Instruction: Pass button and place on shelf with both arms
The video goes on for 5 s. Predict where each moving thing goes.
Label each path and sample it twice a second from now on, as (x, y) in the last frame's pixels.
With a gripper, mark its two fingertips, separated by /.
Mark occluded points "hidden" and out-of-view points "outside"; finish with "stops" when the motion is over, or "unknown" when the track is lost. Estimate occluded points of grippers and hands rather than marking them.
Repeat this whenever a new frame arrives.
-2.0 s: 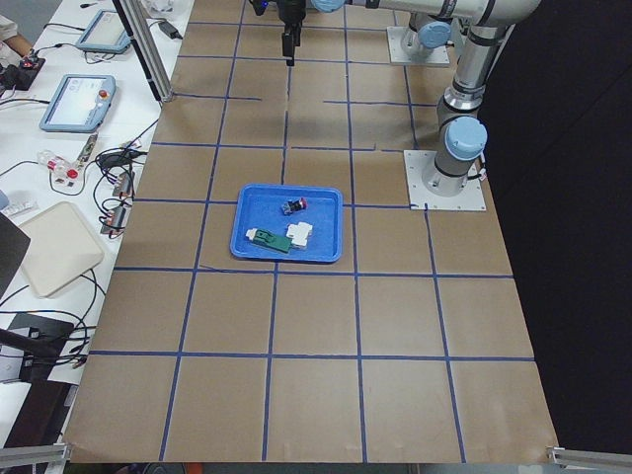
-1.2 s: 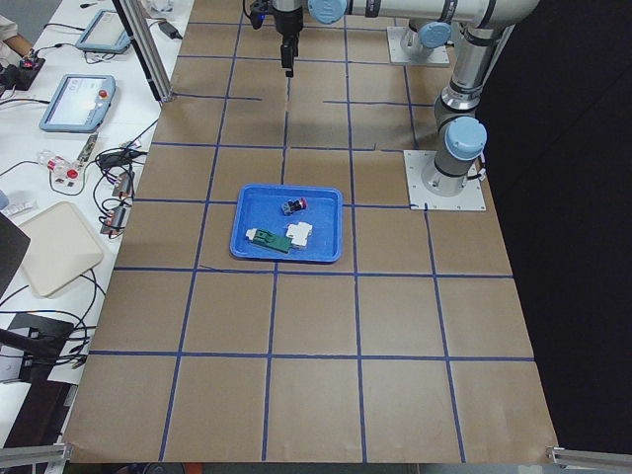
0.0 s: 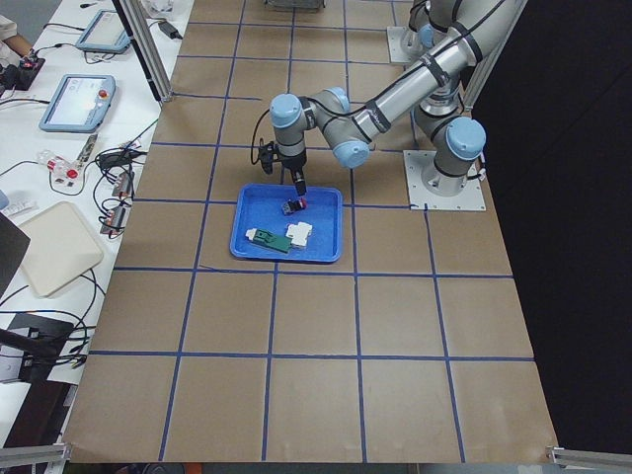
red-capped push button: (294, 205) (294, 205) (294, 205) (291, 204) (287, 195) (280, 147) (276, 103) (277, 75) (273, 45) (275, 28) (278, 15)
robot's left gripper: (302, 194)/(297, 174) (305, 209)/(298, 191) (305, 211)/(300, 197) (304, 209)/(301, 200) (293, 199)/(295, 190) (280, 150)/(286, 142) (278, 104)/(288, 100) (273, 72)/(284, 71) (270, 52)/(281, 52) (273, 26)/(284, 28) (275, 18)/(286, 19)

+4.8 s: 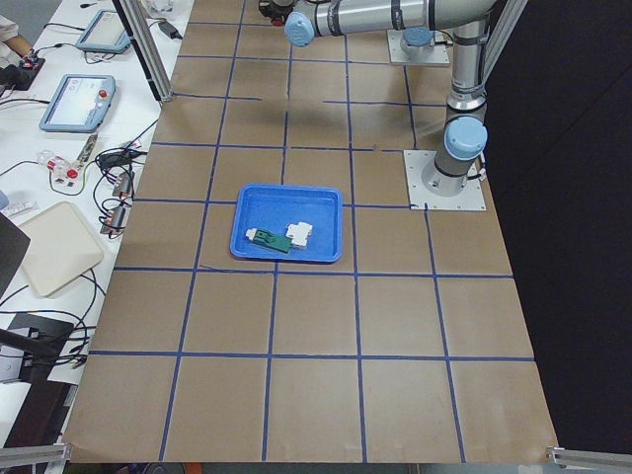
red-capped push button: (276, 18) (280, 11) (281, 7) stops
robot's left gripper: (274, 20)/(285, 22) (276, 15)/(287, 17) (278, 8)/(288, 10) (277, 2)/(287, 4) stops

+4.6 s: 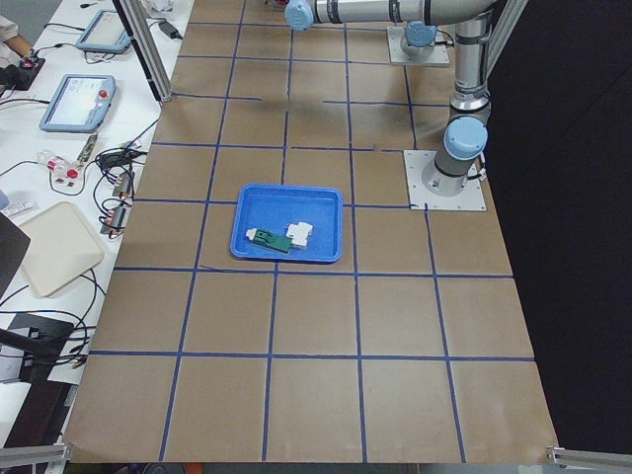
robot's left gripper: (278, 1)/(289, 3) (279, 2)/(289, 4) (276, 1)/(292, 5) outside/(296, 3) (270, 15)/(296, 16) (273, 52)/(299, 47) (292, 77)/(316, 69) (299, 86)/(317, 72) (306, 93)/(317, 76) (311, 97)/(316, 79) (314, 97)/(317, 79)

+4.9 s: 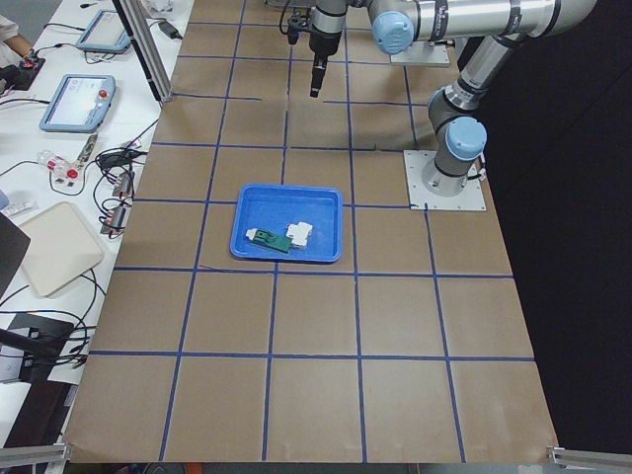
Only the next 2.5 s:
robot's left gripper: (314, 97)/(316, 79) (312, 98)/(313, 79) (309, 96)/(306, 76) (302, 90)/(300, 69) stops

